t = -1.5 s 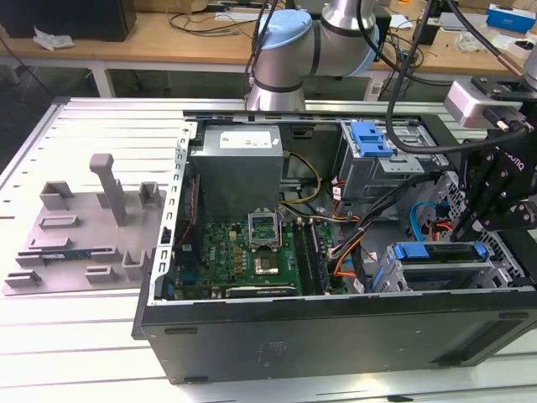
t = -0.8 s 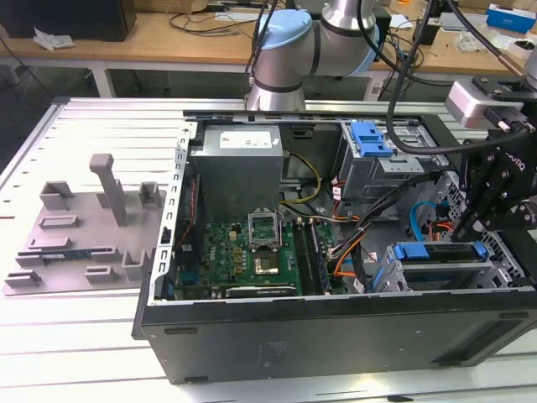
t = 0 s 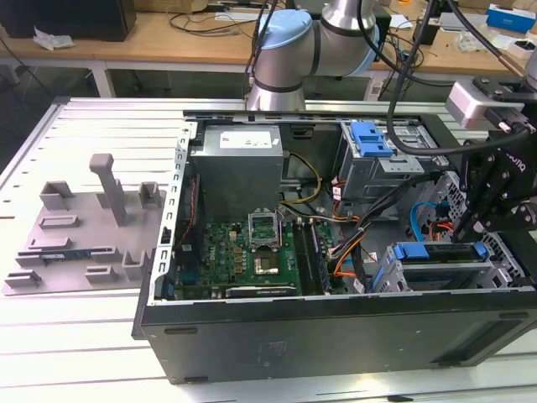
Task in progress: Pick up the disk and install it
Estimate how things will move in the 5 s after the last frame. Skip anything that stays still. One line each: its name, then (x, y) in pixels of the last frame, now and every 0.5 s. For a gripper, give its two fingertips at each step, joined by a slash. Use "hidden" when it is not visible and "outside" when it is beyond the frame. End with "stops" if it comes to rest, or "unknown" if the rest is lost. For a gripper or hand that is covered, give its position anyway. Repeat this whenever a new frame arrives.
gripper: (465, 233)/(468, 237) (465, 234)/(468, 238) (465, 234)/(468, 239) (465, 235)/(468, 239) (464, 235)/(467, 240) (464, 236)/(466, 241) (463, 238)/(465, 242) (462, 239)/(465, 243) (462, 239)/(464, 244) (460, 241)/(463, 246) (465, 222)/(477, 243)

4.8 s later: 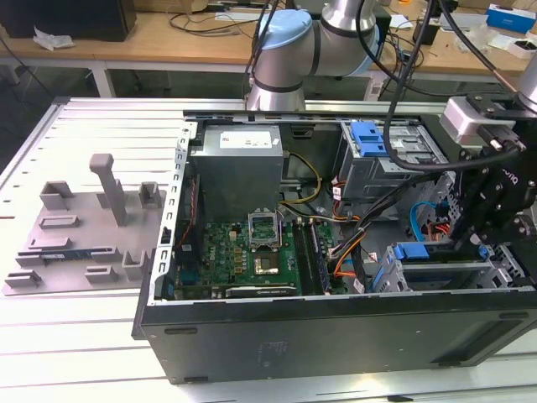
gripper: (460, 235)/(467, 248) (469, 212)/(485, 238) (469, 212)/(486, 238) (469, 212)/(486, 238) (469, 212)/(486, 238) (468, 213)/(486, 237) (465, 207)/(483, 229) (459, 195)/(478, 212) (453, 198)/(473, 213) (440, 194)/(458, 207) (442, 200)/(453, 207)

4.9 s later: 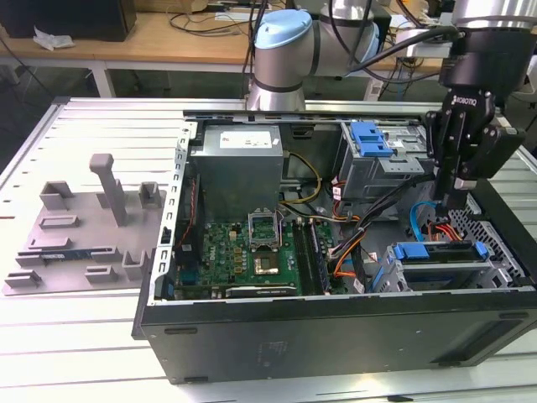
gripper: (442, 199)/(453, 207) (441, 200)/(452, 207) (439, 202)/(450, 209) (437, 202)/(447, 209) (437, 202)/(447, 210) (437, 203)/(447, 210) (436, 204)/(446, 211) (439, 207)/(442, 209) (439, 208)/(442, 210) (439, 211)/(441, 213) (439, 215)/(442, 217)

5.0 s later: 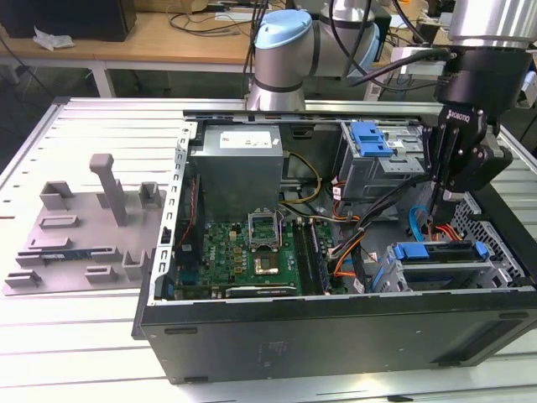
gripper: (439, 215)/(442, 217) (442, 222)/(444, 224) (445, 229)/(447, 232) (446, 231)/(449, 234) (446, 230)/(448, 234) stops

